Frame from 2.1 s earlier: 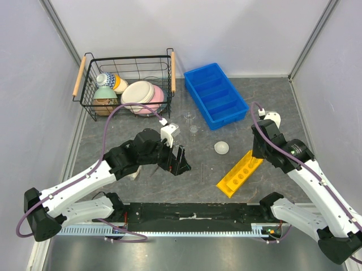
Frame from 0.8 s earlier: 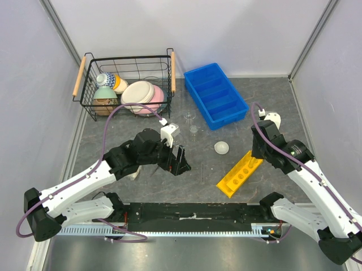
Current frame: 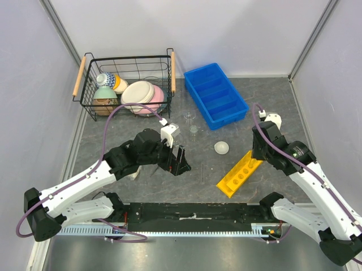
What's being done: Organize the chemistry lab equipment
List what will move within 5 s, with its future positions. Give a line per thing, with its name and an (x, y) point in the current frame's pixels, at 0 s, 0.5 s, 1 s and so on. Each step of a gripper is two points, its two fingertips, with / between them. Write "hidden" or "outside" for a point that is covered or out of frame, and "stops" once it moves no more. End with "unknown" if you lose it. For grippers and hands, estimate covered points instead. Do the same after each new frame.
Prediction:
robot's left gripper: (177, 158)/(190, 167) (176, 159)/(190, 168) (177, 159)/(190, 168) (176, 159)/(190, 168) (176, 160)/(190, 169) (176, 160)/(190, 169) (176, 160)/(190, 169) (177, 162)/(191, 170) (187, 162)/(203, 167) (192, 165)/(208, 168) (191, 174)/(205, 176)
robot's right gripper: (254, 151)/(261, 151) (255, 146)/(262, 146) (253, 147)/(259, 147) (251, 149)/(258, 150) (250, 151)/(256, 151) (250, 152)/(256, 153) (250, 154)/(256, 154) (242, 138)/(248, 138) (230, 147)/(236, 146) (236, 148)/(242, 147) (238, 150)/(245, 149)

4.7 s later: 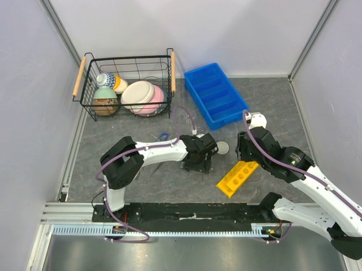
clear test tube: (203, 173) hidden hidden hidden (202, 172) (207, 182) (210, 184) (213, 186) (216, 183) (219, 180) (219, 179)
robot's left gripper: (190, 170)/(205, 173) (193, 175)/(204, 177) (199, 177)/(199, 177) (195, 171)/(195, 171) (198, 179)/(198, 179) (201, 195)/(201, 195) (205, 196)/(205, 196) (208, 192)/(208, 192) (211, 189)/(211, 189) (212, 186)/(212, 186) (212, 185)/(212, 186)
robot's right gripper: (236, 149)/(243, 148) (238, 150)/(246, 149) (239, 151)/(246, 150) (239, 149)/(247, 148) (227, 169)/(233, 163) (219, 177)/(223, 168) (215, 177)/(218, 170) (218, 180)/(220, 172) (216, 180)/(218, 174) stops

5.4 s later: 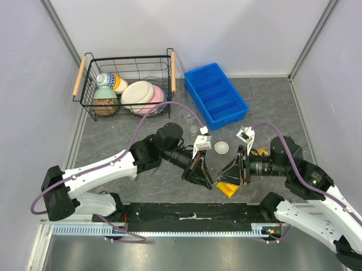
clear test tube: (219, 179) (221, 173) (229, 164) hidden hidden hidden hidden hidden hidden hidden hidden
robot's left gripper: (212, 186)/(212, 186) (213, 166)/(216, 179) (179, 156)/(192, 167) (174, 162)/(187, 171) (174, 162)/(187, 171) (174, 162)/(187, 171) (173, 162)/(187, 172) (173, 163)/(187, 173) (174, 163)/(187, 173) (174, 163)/(187, 173) (172, 168)/(185, 177)
robot's right gripper: (215, 178)/(216, 175) (216, 173)/(217, 171) (225, 159)/(229, 158) (236, 154)/(240, 153) (238, 154)/(242, 153) (236, 156)/(241, 155) (235, 161)/(239, 161) (235, 165)/(240, 165) (232, 158)/(240, 159) (238, 157)/(248, 159) (241, 173)/(254, 178)

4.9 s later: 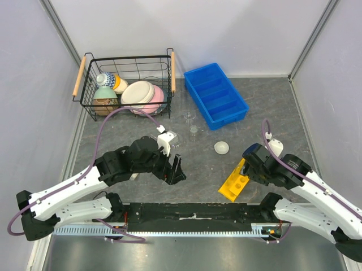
yellow test tube rack: (241, 177) (241, 177) (241, 177) (240, 176) (240, 172) (243, 166) (246, 159) (253, 150) (261, 139) (268, 129) (275, 121)
robot's right gripper: (241, 172)/(254, 177) (237, 178)/(250, 184) (236, 179)/(248, 185) (237, 178)/(247, 183) (238, 173)/(246, 177) (241, 168)/(250, 172) (244, 161)/(252, 165) (250, 150)/(257, 155) (256, 139)/(263, 144) (264, 130)/(270, 134) (274, 122)/(280, 127)

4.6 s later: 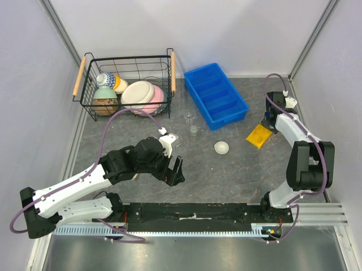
yellow test tube rack: (270, 126) (276, 121) stops
blue divided bin: (216, 95) (216, 95) (216, 95) (216, 95) (216, 95) (216, 95) (215, 95) (210, 99) (207, 106) (208, 111) (206, 117)
clear glass beaker: (189, 117) (189, 117) (189, 117) (189, 117) (189, 117) (189, 117) (189, 117) (189, 117) (188, 122) (185, 128) (183, 134)
robot's left gripper: (169, 169)/(184, 179) (169, 169)/(184, 179) (169, 164)/(184, 174) (167, 158)/(184, 167) (174, 154)/(190, 163) (172, 156)/(188, 165) (168, 159)/(184, 168) (167, 160)/(183, 169) (165, 161)/(180, 170) (163, 161)/(178, 170) (161, 162)/(176, 172)
robot's right gripper: (267, 127)/(274, 131) (272, 125)/(280, 130) (270, 127)/(282, 135) (269, 113)/(282, 122) (221, 100)/(235, 103) (210, 108)/(223, 110) (211, 108)/(221, 110) (219, 109)/(220, 109) (222, 114)/(223, 114) (225, 120)/(225, 120) (223, 126)/(223, 126)

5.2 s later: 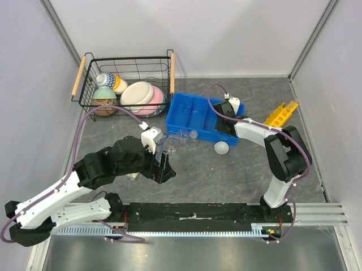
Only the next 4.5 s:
blue divided bin: (205, 119) (204, 126) (202, 132) (198, 140) (197, 138) (200, 137) (203, 137) stops
small white dish: (222, 148) (220, 155) (219, 162) (217, 170) stops
clear glass beaker: (183, 136) (183, 143) (182, 151) (180, 161) (179, 164) stops
small glass vial: (193, 137) (194, 144) (193, 152) (191, 161) (191, 164) stops
round glass flask: (171, 146) (167, 148) (165, 153) (163, 162) (163, 165) stops
blue safety glasses: (159, 146) (155, 152) (152, 158) (146, 166) (144, 168) stops
robot's left gripper: (160, 164)/(175, 173) (159, 166)/(174, 175) (159, 168)/(173, 177) (158, 169)/(173, 178) (158, 170)/(173, 179) (159, 171)/(174, 179) (160, 168)/(175, 177) (141, 156)/(159, 161) (120, 151)/(140, 154) (120, 152)/(139, 155)
robot's right gripper: (221, 128)/(221, 128) (220, 136)/(220, 136) (219, 140)/(219, 140) (216, 150)/(216, 150) (213, 148)/(213, 148) (219, 144)/(223, 145) (214, 125)/(224, 125) (168, 143)/(179, 137) (157, 167)/(167, 159) (159, 169)/(167, 162)

